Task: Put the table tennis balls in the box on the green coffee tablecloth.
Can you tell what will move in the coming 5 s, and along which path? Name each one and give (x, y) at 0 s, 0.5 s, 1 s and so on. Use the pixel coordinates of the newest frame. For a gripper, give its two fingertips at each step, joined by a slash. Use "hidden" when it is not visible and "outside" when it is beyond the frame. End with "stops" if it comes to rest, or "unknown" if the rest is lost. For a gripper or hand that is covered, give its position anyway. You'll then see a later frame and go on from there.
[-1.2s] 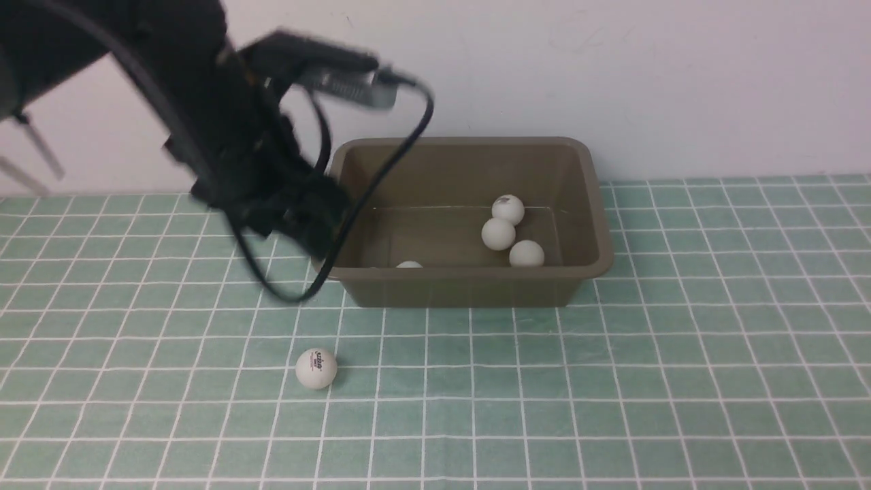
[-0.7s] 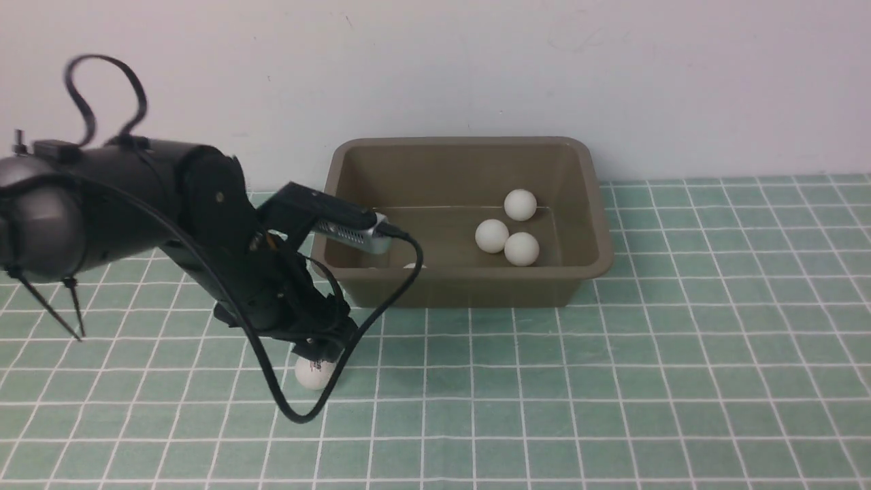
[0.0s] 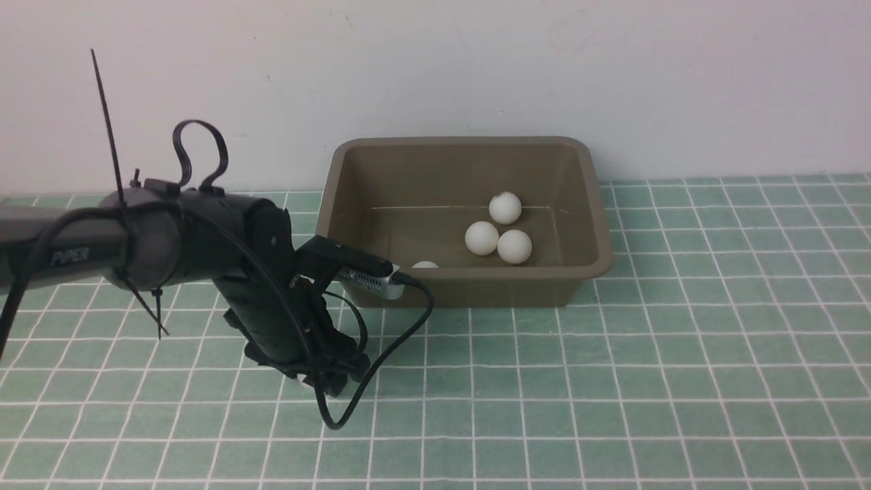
white table tennis ball with logo: (316, 369) (327, 260) hidden (397, 252) (405, 252) (413, 253) stops
black robot gripper: (327, 391)/(340, 369) (347, 269)/(363, 251) (401, 207)/(413, 192) (405, 184)/(416, 160) outside outside outside outside outside outside outside

